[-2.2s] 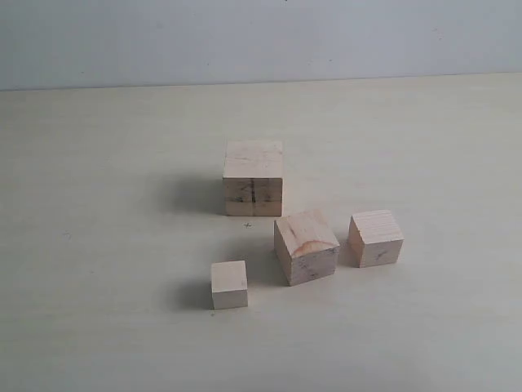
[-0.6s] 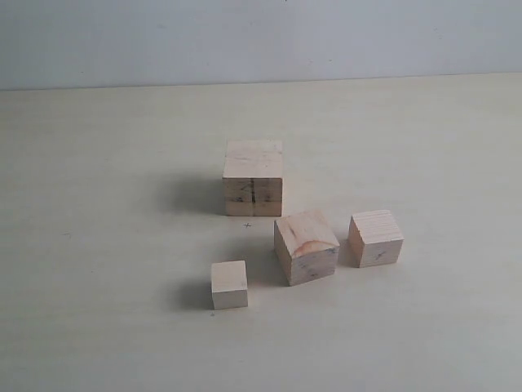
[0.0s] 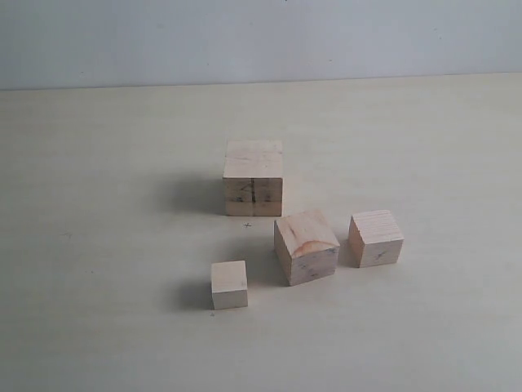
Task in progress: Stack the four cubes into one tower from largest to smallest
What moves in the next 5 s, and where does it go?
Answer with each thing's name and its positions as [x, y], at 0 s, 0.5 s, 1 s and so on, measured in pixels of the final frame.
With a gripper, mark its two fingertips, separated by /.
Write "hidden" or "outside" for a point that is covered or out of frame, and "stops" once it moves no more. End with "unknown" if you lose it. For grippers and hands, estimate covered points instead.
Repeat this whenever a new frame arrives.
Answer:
second-largest wooden cube with orange grain: [307, 247] [307, 247] [307, 247] [307, 247] [307, 247] [307, 247] [306, 247] [288, 219] [254, 147] [240, 114] [248, 131]
robot's right gripper: outside outside [518, 86]/[518, 86] [321, 211]/[322, 210] [267, 260]/[351, 220] [249, 226]/[331, 205] [257, 253]/[332, 229] [268, 265]/[318, 253] [184, 105]/[245, 107] [206, 104]/[260, 106] [221, 133]/[271, 134]

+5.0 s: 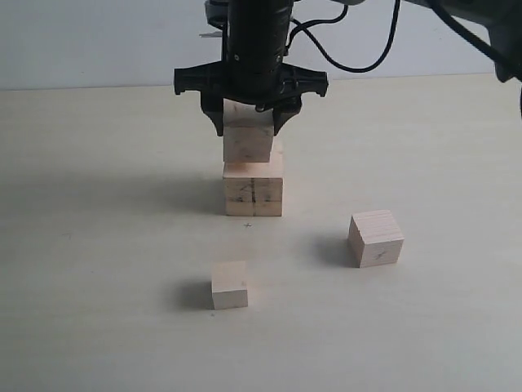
second-largest wooden cube with orange grain: [248, 131] [252, 136] [251, 136] [250, 136] [250, 136] [250, 138] [252, 141] [251, 141] [245, 145] [247, 143] [250, 142]
robot's right gripper: [221, 133]/[271, 134] [227, 138]/[276, 139] [227, 144]/[275, 145] [222, 145]/[271, 148] [224, 135]/[273, 138] [229, 133]/[278, 135] [223, 144]/[272, 145] stops

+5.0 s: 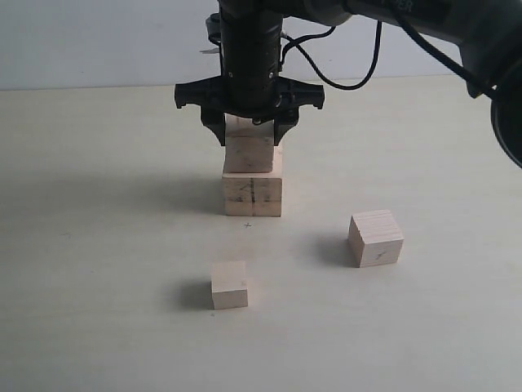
robot's right gripper: [225, 142]/[274, 143] [224, 143]/[275, 142] [224, 143]/[275, 142] [221, 144]/[272, 146] [221, 143]/[272, 146] [225, 142]/[276, 143] [224, 142]/[275, 143] [224, 138]/[275, 139] [222, 110]/[277, 112] [265, 3]/outside [377, 20]/[378, 20]

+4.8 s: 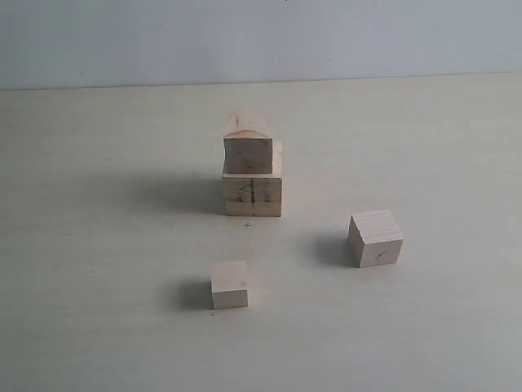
second-smallest pale wooden cube: [376, 238] [376, 238] [376, 238] [376, 238] [376, 238] [374, 226] [351, 150] [276, 39] [253, 38] [233, 66] [232, 82]
robot's right gripper: outside [395, 167]/[395, 167] [383, 238]/[417, 236] [353, 227]/[411, 223] [348, 236]/[399, 234] [352, 238]/[394, 237] [341, 146]/[388, 148] outside/[282, 25] [200, 24]/[251, 39] [208, 57]/[259, 65] [207, 69]/[257, 80]

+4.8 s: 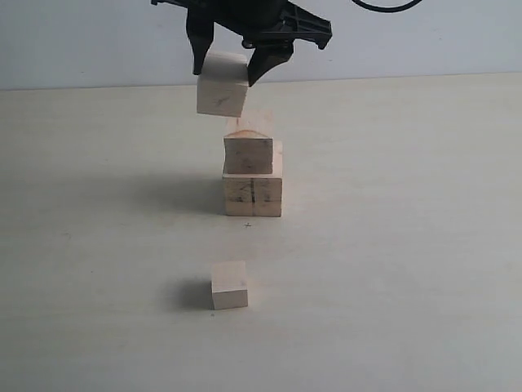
second-smallest pale wooden cube: [223, 84] [246, 79] [245, 90] [243, 97] [247, 96] [250, 96] [251, 96] [252, 97] [253, 100] stops
robot's right gripper: [196, 72]/[246, 83] [222, 68]/[271, 74] [221, 88]/[268, 94] [217, 89]/[264, 96] [223, 88]/[270, 92] [220, 88]/[267, 91] [217, 77]/[265, 81] [223, 94]/[271, 96] [226, 102]/[273, 106] [220, 102]/[267, 109] [224, 90]/[271, 99]

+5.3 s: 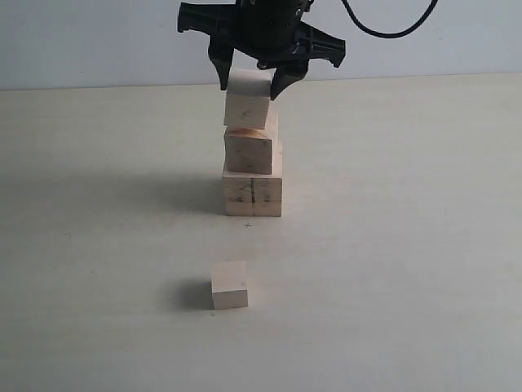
robot's right gripper: [222, 87]/[269, 97] [229, 94]/[276, 102] [230, 90]/[276, 99] [229, 90]/[275, 100] [228, 91]/[274, 100] [221, 88]/[269, 99] [227, 74]/[278, 82] [306, 22]/[309, 21] [333, 40]/[334, 40] [357, 80]/[358, 80] outside

